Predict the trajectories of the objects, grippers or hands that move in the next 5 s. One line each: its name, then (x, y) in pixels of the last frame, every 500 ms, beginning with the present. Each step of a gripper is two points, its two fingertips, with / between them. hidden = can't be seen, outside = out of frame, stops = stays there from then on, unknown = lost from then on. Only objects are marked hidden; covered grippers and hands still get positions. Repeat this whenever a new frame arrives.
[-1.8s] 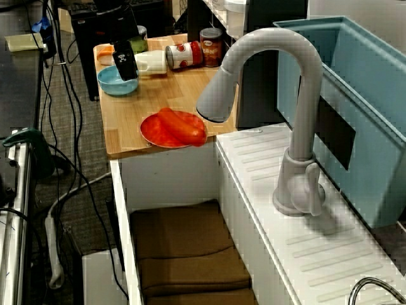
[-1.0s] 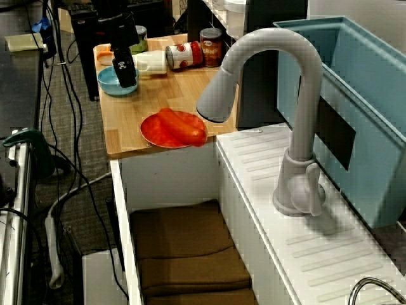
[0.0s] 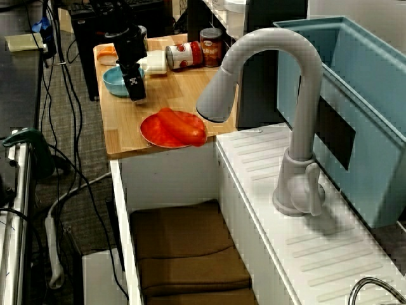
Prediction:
blue bowl: (124, 81) (149, 75) (174, 69) (178, 68) (178, 70) (178, 71) (178, 71) (177, 71) (171, 71) stops
red and white can: (184, 55) (183, 53) (183, 50) (180, 44) stops
black robot gripper: (138, 99)/(140, 90) (159, 91)/(161, 83) (180, 82)/(181, 76) (183, 81)/(184, 76) (184, 88)/(185, 81) (185, 91)/(186, 84) (185, 91)/(186, 84) (182, 91)/(183, 84) (176, 91)/(177, 85) (173, 88)/(175, 82) (171, 85)/(173, 79)

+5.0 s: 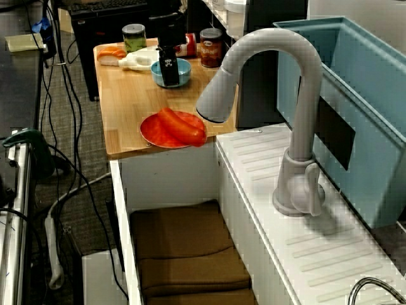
blue bowl: (171, 72) (174, 76) (174, 82) (172, 91) (173, 92) (169, 96) (166, 102) (166, 106) stops
red plate: (173, 130) (173, 130) (173, 131) (173, 133) (173, 134) (172, 137) (167, 142) (164, 147) (169, 159) (175, 174) (181, 188)
red toy sausage: (181, 128) (181, 128) (182, 129) (183, 130) (183, 132) (184, 147) (189, 222) (190, 233) (191, 232) (192, 238) (194, 245)
black robot gripper: (171, 85)/(173, 79) (171, 88)/(174, 82) (170, 97)/(174, 88) (167, 112)/(172, 99) (167, 115)/(173, 100) (160, 118)/(169, 105) (153, 126)/(166, 112) (151, 124)/(167, 114) (153, 119)/(168, 112) (154, 115)/(168, 109) (156, 110)/(169, 107)

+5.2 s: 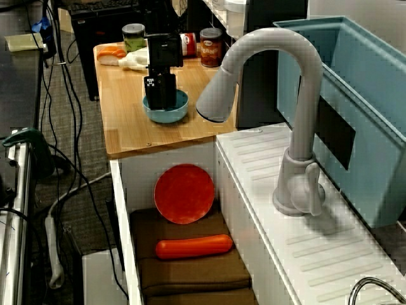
blue bowl: (166, 106) (166, 106) (166, 106) (166, 106) (166, 106) (166, 106) (166, 106) (166, 107) (166, 109) (167, 114) (167, 118)
black robot gripper: (156, 109)/(169, 105) (156, 103)/(168, 99) (155, 98)/(168, 92) (155, 95)/(168, 88) (158, 99)/(169, 93) (161, 103)/(170, 99) (164, 107)/(171, 105) (166, 110)/(173, 107) (168, 113)/(176, 110) (169, 118)/(177, 115) (170, 122)/(178, 120)

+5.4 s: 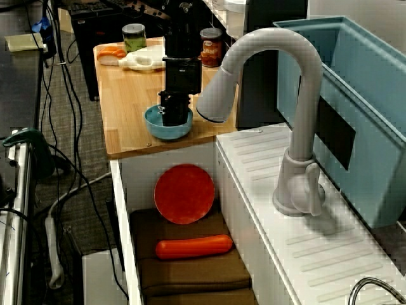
blue bowl: (168, 122) (163, 128) (161, 132) (160, 134) (160, 135) (157, 136) (162, 133) (164, 130) (166, 122) (166, 102) (165, 76)
black robot gripper: (171, 126)/(180, 123) (165, 133)/(175, 130) (163, 137)/(174, 134) (164, 140)/(174, 137) (164, 140)/(174, 139) (159, 143)/(171, 140) (155, 137)/(175, 136) (152, 128)/(177, 129) (152, 117)/(179, 119) (152, 97)/(179, 99) (152, 71)/(178, 71)

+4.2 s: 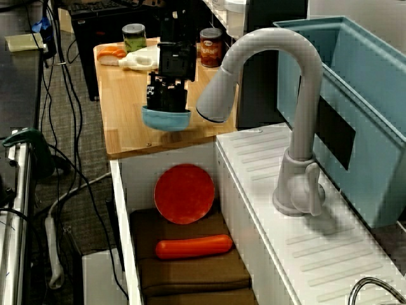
blue bowl: (166, 118) (165, 91) (161, 71) (151, 63) (150, 75) (154, 87) (155, 94) stops
black robot gripper: (152, 113)/(180, 115) (152, 87)/(178, 88) (147, 67)/(173, 66) (138, 62)/(163, 59) (137, 76)/(161, 72) (142, 89)/(164, 86) (150, 97)/(162, 95) (154, 85)/(163, 84) (149, 75)/(157, 74) (146, 67)/(155, 64) (143, 67)/(155, 61)

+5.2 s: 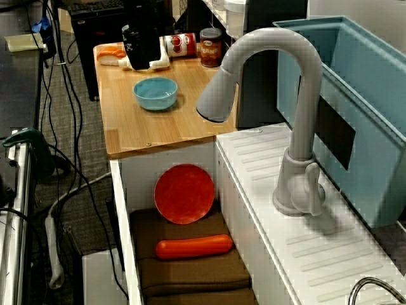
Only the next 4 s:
blue bowl: (155, 94) (155, 94) (155, 94) (155, 94) (155, 94) (155, 94) (153, 92) (159, 97) (163, 100)
black robot gripper: (140, 69)/(155, 61) (142, 69)/(152, 60) (147, 76)/(154, 68) (149, 81)/(154, 72) (150, 87)/(154, 79) (152, 93)/(155, 86) (155, 93)/(157, 86) (162, 97)/(164, 91) (166, 100)/(168, 93)

